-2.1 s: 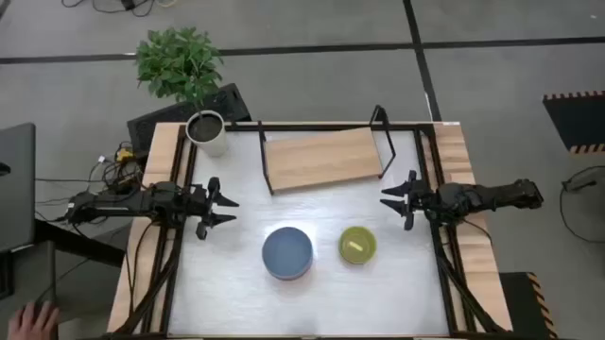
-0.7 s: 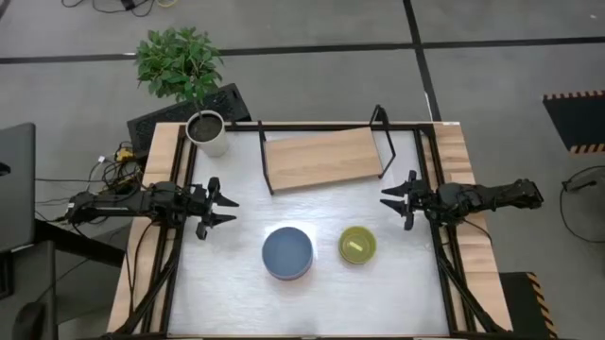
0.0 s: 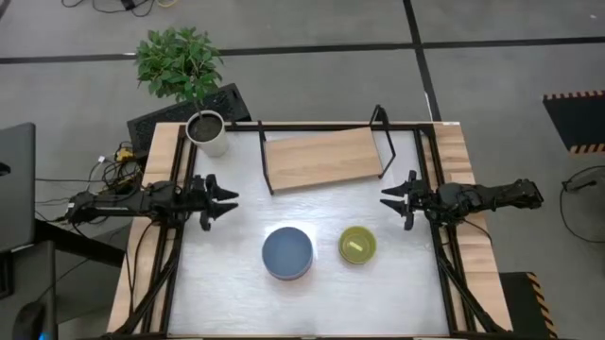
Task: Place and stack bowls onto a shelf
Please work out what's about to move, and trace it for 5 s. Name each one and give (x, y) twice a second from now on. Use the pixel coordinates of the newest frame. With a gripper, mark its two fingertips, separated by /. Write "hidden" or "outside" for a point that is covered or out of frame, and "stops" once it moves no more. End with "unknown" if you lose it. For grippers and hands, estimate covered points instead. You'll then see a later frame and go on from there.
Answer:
blue bowl: (287, 252) (287, 252) (287, 252) (287, 252) (287, 252) (287, 252) (285, 254) (282, 257) (280, 259) (289, 251) (302, 212)
robot's left gripper: (239, 196)/(238, 205) (233, 176)/(234, 177) (226, 169)/(220, 171) (254, 173)/(255, 179) (270, 212)/(274, 228) (276, 227)/(280, 243) (277, 229)/(279, 239) (277, 232)/(278, 238) (277, 235)/(278, 236) (284, 232)/(284, 232) (294, 192)/(294, 192)

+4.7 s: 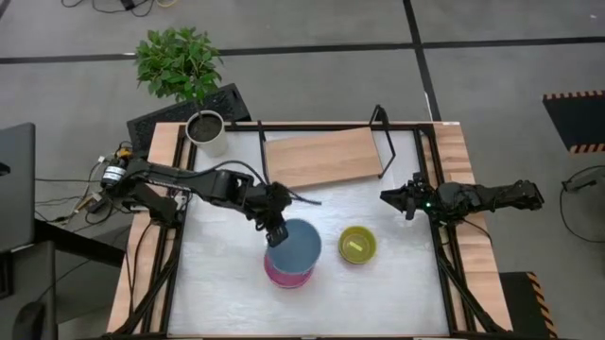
blue bowl: (294, 246) (308, 189) (294, 146) (292, 155) (292, 156) (288, 155) (285, 154) stops
robot's left gripper: (286, 221)/(286, 221) (293, 169)/(293, 169) (281, 131)/(281, 131) (289, 136)/(289, 136) (294, 136)/(294, 136) (289, 134)/(289, 134) (288, 136)/(288, 136) (288, 134)/(288, 134) (288, 135)/(288, 135) (287, 137)/(287, 138) (288, 133)/(287, 140)

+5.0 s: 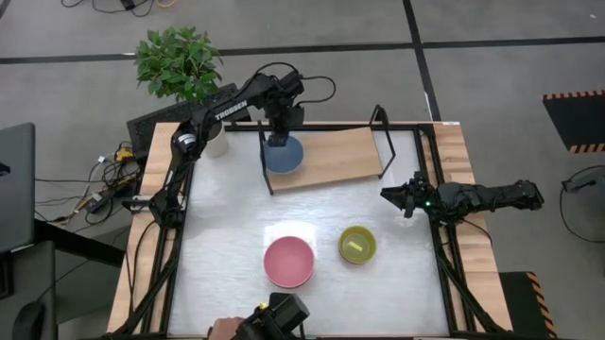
robot's left gripper: (288, 133)/(287, 140) (291, 128)/(291, 138) (295, 119)/(296, 129) (312, 137)/(312, 149) (349, 160)/(350, 176) (346, 185)/(350, 199) (344, 205)/(350, 219) (351, 214)/(357, 228) stops

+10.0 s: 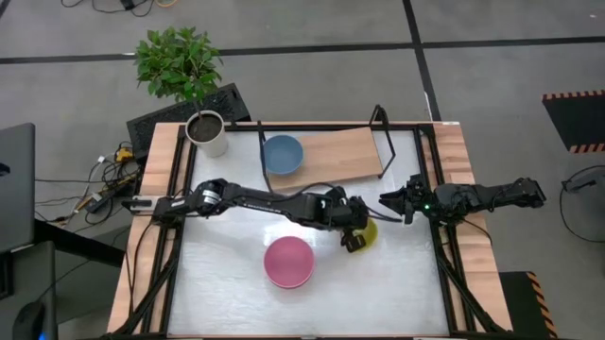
translucent yellow bowl: (359, 232) (364, 235) (360, 228) (360, 228) (360, 228) (360, 228) (359, 228) (362, 223) (364, 222) (362, 205) (358, 158)
green bowl: (359, 233) (364, 236) (360, 229) (360, 229) (360, 229) (360, 229) (359, 229) (362, 224) (359, 224) (355, 217) (354, 215)
robot's left gripper: (360, 218)/(360, 218) (367, 222)/(367, 222) (362, 212)/(362, 213) (349, 207)/(352, 216) (352, 209)/(354, 216) (351, 210)/(353, 216) (354, 211)/(354, 211) (356, 206)/(356, 206) (357, 208)/(357, 208) (354, 192)/(354, 192) (345, 145)/(345, 145)

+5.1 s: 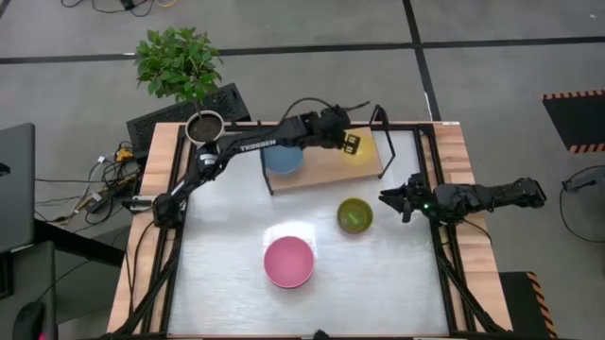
translucent yellow bowl: (356, 147) (349, 150) (345, 153) stops
robot's left gripper: (343, 138)/(343, 138) (334, 143)/(334, 143) (333, 140)/(337, 143) (350, 142)/(355, 150) (357, 172)/(360, 183) (364, 185)/(368, 196) (365, 200)/(369, 210) (349, 197)/(354, 206) (341, 201)/(346, 209) (339, 198)/(343, 203) (332, 198)/(335, 203)
robot's right gripper: (379, 197)/(381, 192) (379, 195)/(381, 191) (379, 195)/(381, 191) (379, 195)/(381, 191) (383, 192)/(383, 187) (427, 168)/(425, 160) (440, 170)/(437, 162) (435, 173)/(433, 165) stops

